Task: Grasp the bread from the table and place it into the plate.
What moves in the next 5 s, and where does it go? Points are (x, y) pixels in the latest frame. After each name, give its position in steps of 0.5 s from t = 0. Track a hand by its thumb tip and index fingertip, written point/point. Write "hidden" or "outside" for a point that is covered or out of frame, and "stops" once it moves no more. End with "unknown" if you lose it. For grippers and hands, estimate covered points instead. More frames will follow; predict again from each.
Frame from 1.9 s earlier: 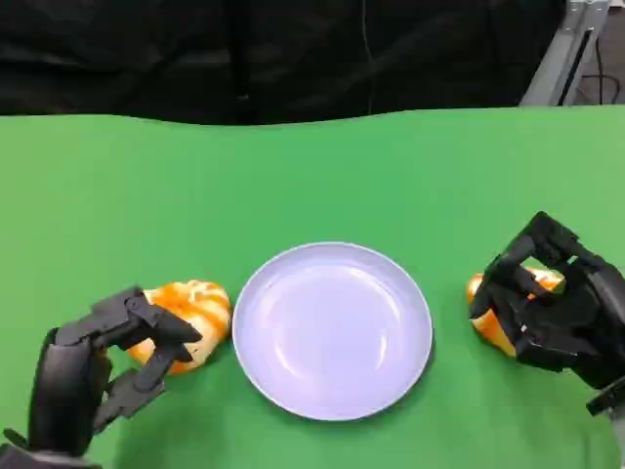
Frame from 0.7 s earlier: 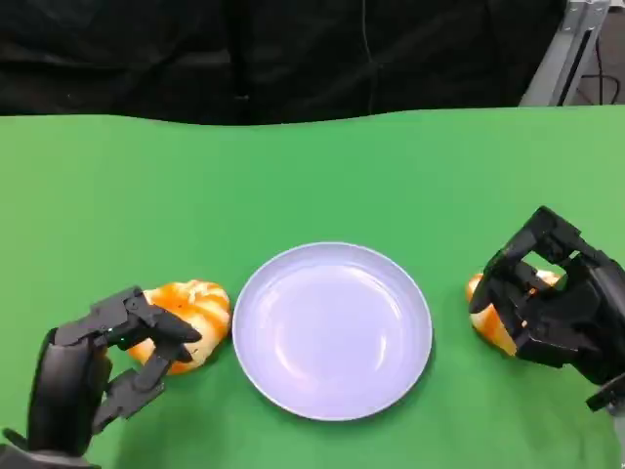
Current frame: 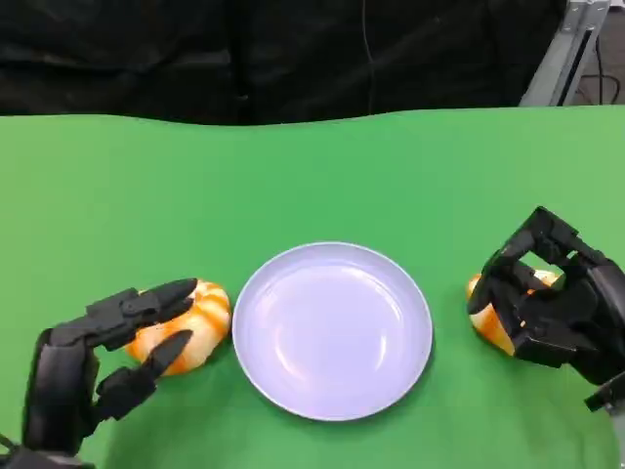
orange-striped bread bun: (178, 326) (178, 326) (178, 326) (178, 326) (178, 326) (178, 326) (178, 326) (178, 326) (178, 326) (177, 323) (169, 312)
left robot hand: (189, 332)/(195, 281) (192, 363)/(184, 273) (197, 388)/(187, 275) (206, 386)/(201, 281) (210, 376)/(203, 279) (210, 372)/(203, 282) (203, 373)/(205, 287) (197, 371)/(208, 289) (195, 368)/(209, 291) (192, 361)/(208, 298) (184, 349)/(196, 293)

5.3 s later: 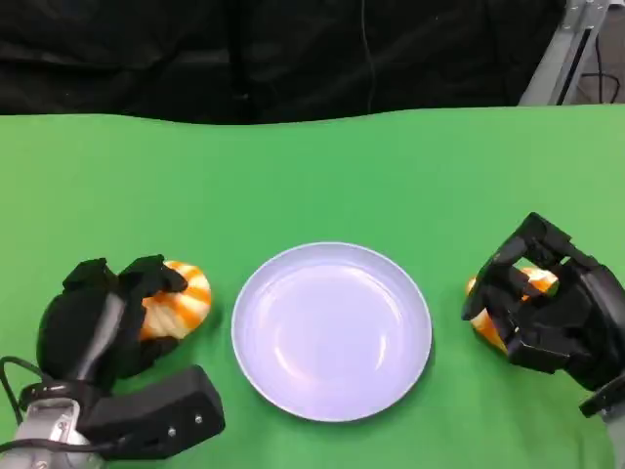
orange-striped bread bun: (162, 303) (173, 286) (195, 269) (240, 260) (279, 259) (300, 269) (317, 285) (333, 301) (340, 310) (343, 318) (350, 329)
left robot hand: (177, 341)/(186, 286) (187, 328)/(198, 274) (208, 317)/(221, 262) (250, 312)/(266, 256) (286, 311)/(304, 255) (304, 318)/(323, 264) (319, 332)/(340, 278) (333, 345)/(357, 292) (337, 354)/(363, 292) (336, 359)/(362, 281) (341, 363)/(359, 259)
right robot hand: (485, 287)/(464, 319) (485, 288)/(464, 320) (485, 288)/(464, 319) (484, 287)/(463, 319) (482, 287)/(461, 318) (481, 286)/(459, 316) (480, 284)/(458, 313) (480, 281)/(457, 310) (480, 280)/(457, 308) (481, 279)/(459, 306) (486, 275)/(463, 303)

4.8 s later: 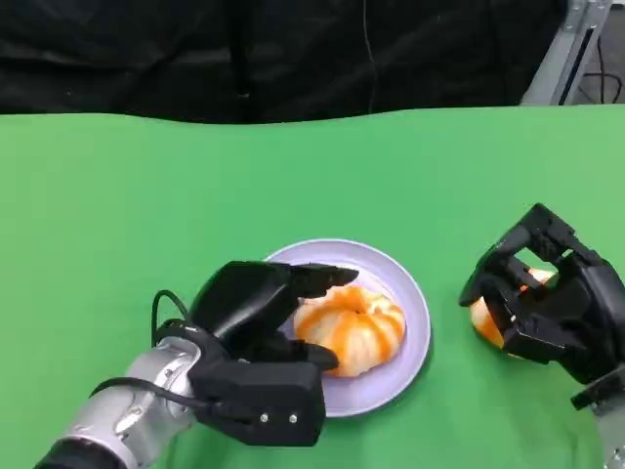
left robot hand: (338, 362)/(357, 273) (345, 364)/(360, 239) (342, 357)/(351, 219) (333, 350)/(336, 207) (300, 320)/(288, 186) (265, 317)/(246, 193) (238, 318)/(215, 205) (216, 322)/(192, 219) (193, 326)/(169, 233) (185, 322)/(185, 263) (173, 321)/(190, 306)

